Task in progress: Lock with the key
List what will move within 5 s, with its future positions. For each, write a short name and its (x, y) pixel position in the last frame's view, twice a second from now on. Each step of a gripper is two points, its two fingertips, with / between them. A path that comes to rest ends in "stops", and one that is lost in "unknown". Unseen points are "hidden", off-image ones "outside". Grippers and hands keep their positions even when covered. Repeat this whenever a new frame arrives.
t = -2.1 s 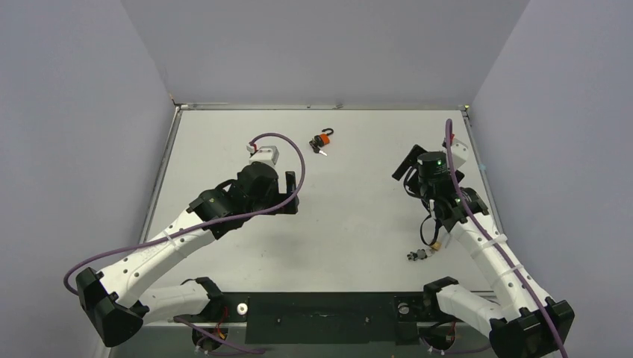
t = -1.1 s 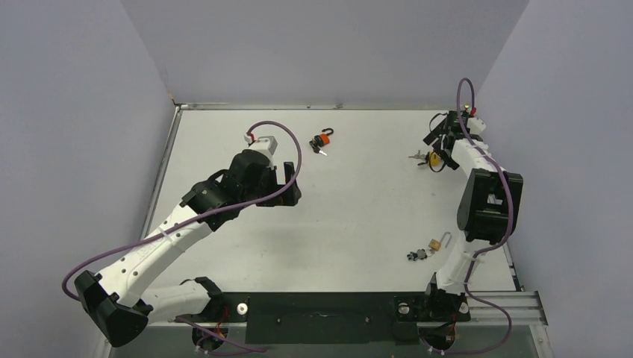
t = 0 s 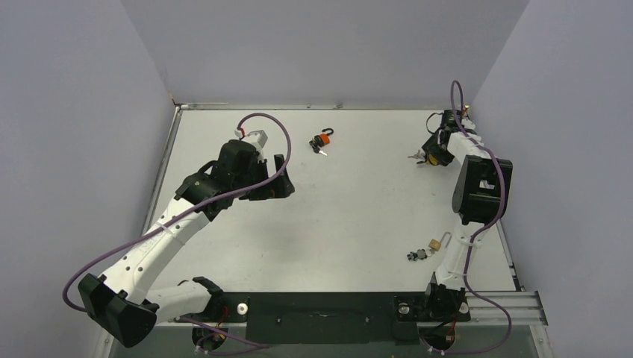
yellow padlock: (434, 158) (434, 157) (433, 156) (407, 167) (361, 188) (321, 209) (313, 216) (315, 217) (316, 218) (314, 214) (312, 211)
bunch of silver keys: (417, 155) (417, 155) (417, 155) (389, 165) (349, 194) (318, 227) (312, 237) stops
robot's left gripper: (265, 190)/(293, 188) (266, 191)/(293, 188) (265, 192)/(292, 189) (273, 192)/(298, 188) (289, 185)/(309, 180) (301, 191)/(312, 186) (304, 203)/(310, 198) (307, 207)/(309, 201) (310, 206)/(311, 200) (313, 208)/(313, 205) (313, 207)/(313, 207)
robot's right gripper: (427, 154)/(435, 162) (426, 154)/(436, 162) (427, 154)/(435, 159) (400, 168)/(409, 173) (341, 185)/(351, 183) (316, 218)/(323, 211) (315, 225)/(321, 216) stops

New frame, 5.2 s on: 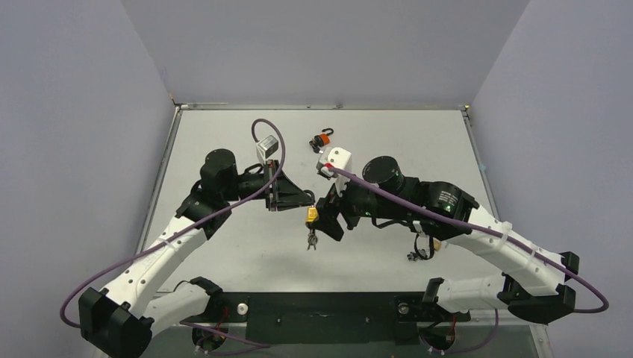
yellow padlock: (312, 210) (305, 174) (302, 150) (303, 150) (303, 150) (302, 149) (310, 159) (323, 173) (336, 196) (331, 203) (326, 210)
bunch of silver keys: (312, 238) (310, 199) (309, 174) hidden hidden hidden hidden hidden hidden hidden hidden
robot's left gripper: (313, 200)/(313, 200) (301, 152)/(301, 152) (299, 140)/(300, 140) (299, 140)/(300, 140) (299, 140)/(300, 140) (299, 140)/(299, 139) (300, 141)/(301, 141) (291, 163)/(299, 167) (301, 189)/(302, 200) (307, 196)/(307, 203) (308, 201)/(309, 204)
robot's right gripper: (313, 222)/(325, 202) (331, 174)/(351, 161) (297, 166)/(320, 154) (295, 161)/(312, 152) (298, 158)/(312, 152) (294, 161)/(306, 157) (300, 163)/(309, 159) (320, 182)/(327, 177) (328, 217)/(331, 210) stops

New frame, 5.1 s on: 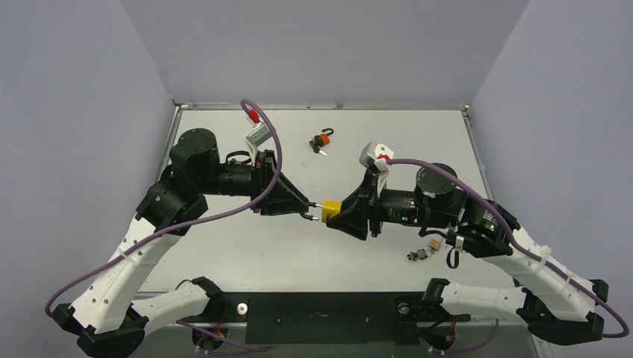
yellow padlock: (325, 211) (325, 208) (323, 209) (319, 214) (320, 215) (321, 213) (320, 213) (318, 211) (315, 204) (312, 191) (310, 180)
bunch of silver keys: hidden hidden hidden hidden hidden hidden hidden hidden (322, 190) (321, 178) (319, 167)
robot's left gripper: (309, 202)/(309, 206) (309, 208)/(309, 213) (310, 209)/(310, 209) (305, 216)/(305, 216) (309, 221)/(309, 221) (311, 218)/(311, 219) (312, 221)/(312, 221) (320, 228)/(320, 229) (324, 231)/(324, 232) (314, 213)/(314, 213) (313, 204)/(313, 204)
robot's right gripper: (327, 220)/(330, 213) (326, 217)/(330, 210) (325, 218)/(328, 211) (318, 224)/(320, 218) (318, 225)/(319, 218) (320, 220)/(322, 213) (318, 225)/(320, 218) (317, 223)/(319, 216) (300, 207)/(303, 200) (296, 192)/(300, 186) (294, 182)/(298, 176)

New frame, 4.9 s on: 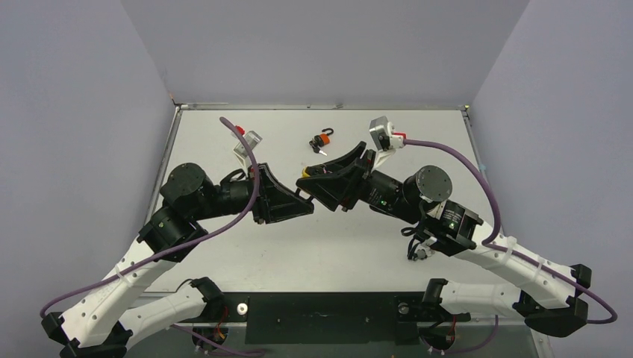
yellow padlock: (311, 181) (310, 177) (312, 171) (315, 164) (321, 155) (328, 149) (331, 148) (325, 153) (311, 167) (306, 204) (308, 239)
bunch of silver keys: (319, 168) (320, 164) (323, 159) (330, 151) (339, 143) (349, 138) (348, 133) (334, 135) (318, 150) (317, 190) (324, 231)
robot's left gripper: (313, 204)/(313, 205) (315, 201)/(315, 201) (317, 195)/(317, 195) (320, 187)/(320, 187) (326, 178)/(326, 178) (334, 168)/(334, 168) (347, 176)/(347, 176) (338, 174)/(338, 174) (317, 171)/(317, 171) (303, 219)/(303, 219) (306, 262)/(306, 262)
robot's right gripper: (295, 183)/(298, 177) (292, 179)/(296, 173) (296, 173)/(299, 168) (299, 165)/(302, 160) (304, 155)/(307, 151) (312, 147)/(313, 143) (307, 153)/(308, 148) (305, 159)/(307, 156) (298, 208)/(311, 193) (333, 195)/(343, 181) (322, 223)/(322, 210)

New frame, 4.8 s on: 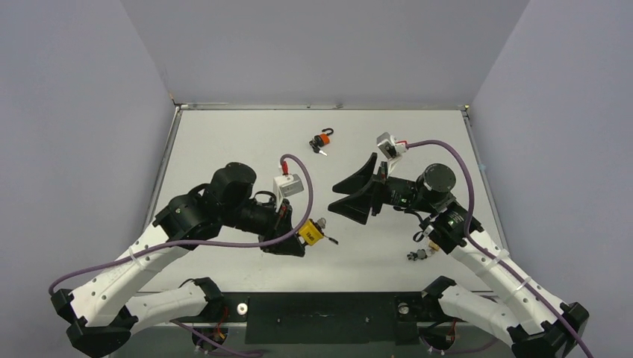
yellow padlock: (308, 234) (309, 245) (310, 247) (310, 247) (312, 241) (316, 234) (363, 178) (398, 160) (396, 172) (390, 177) (389, 178)
bunch of silver keys: (321, 223) (327, 241) (327, 243) (326, 241) (340, 226) (355, 207) (404, 176) (422, 183) (417, 185) stops
robot's left gripper: (305, 251)/(305, 251) (306, 263)/(306, 264) (306, 264)/(306, 265) (306, 264)/(306, 265) (305, 265)/(305, 266) (303, 260)/(303, 261) (370, 187)/(370, 187) (402, 172)/(403, 172) (399, 184)/(403, 182) (382, 184)/(390, 181) (370, 195)/(380, 192)
robot's right gripper: (329, 205)/(332, 191) (324, 233)/(324, 222) (323, 233)/(324, 226) (323, 234)/(323, 229) (324, 237)/(324, 237) (353, 205)/(353, 205) (414, 170)/(414, 170) (425, 178)/(425, 178) (421, 181)/(422, 182) (417, 164)/(430, 176) (425, 193)/(439, 208)

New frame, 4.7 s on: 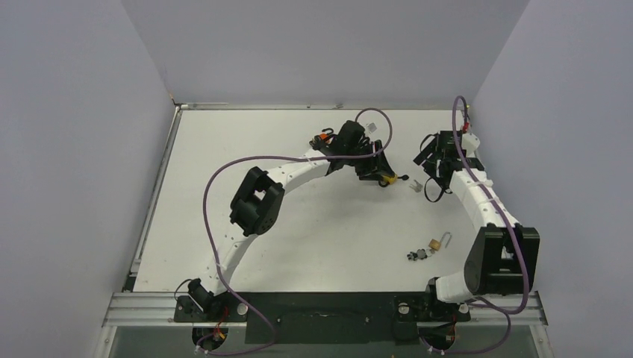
brass long-shackle padlock: (438, 242) (438, 243) (437, 243) (433, 241) (414, 234) (385, 227) (363, 220) (342, 215) (319, 222) (311, 229) (311, 230)
small figurine keychain: (418, 255) (418, 255) (418, 255) (417, 255) (408, 253) (391, 242) (366, 237) (333, 237) (310, 251) (305, 265) (310, 266)
robot's left gripper: (383, 179)/(392, 176) (361, 206)/(372, 204) (346, 221)/(356, 220) (343, 217)/(353, 216) (340, 216)/(349, 215) (341, 222)/(350, 221) (343, 229)/(351, 229) (324, 177)/(329, 180) (324, 177)/(320, 188) (320, 193)/(310, 207) (317, 205)/(307, 218)
robot's right gripper: (421, 164)/(435, 178) (428, 214)/(442, 231) (432, 243)/(442, 259) (435, 235)/(442, 248) (418, 234)/(418, 234) (386, 221)/(386, 221) (363, 217)/(363, 217) (341, 211)/(341, 211) (320, 220)/(320, 220) (312, 226)/(312, 226) (312, 227)/(312, 227)

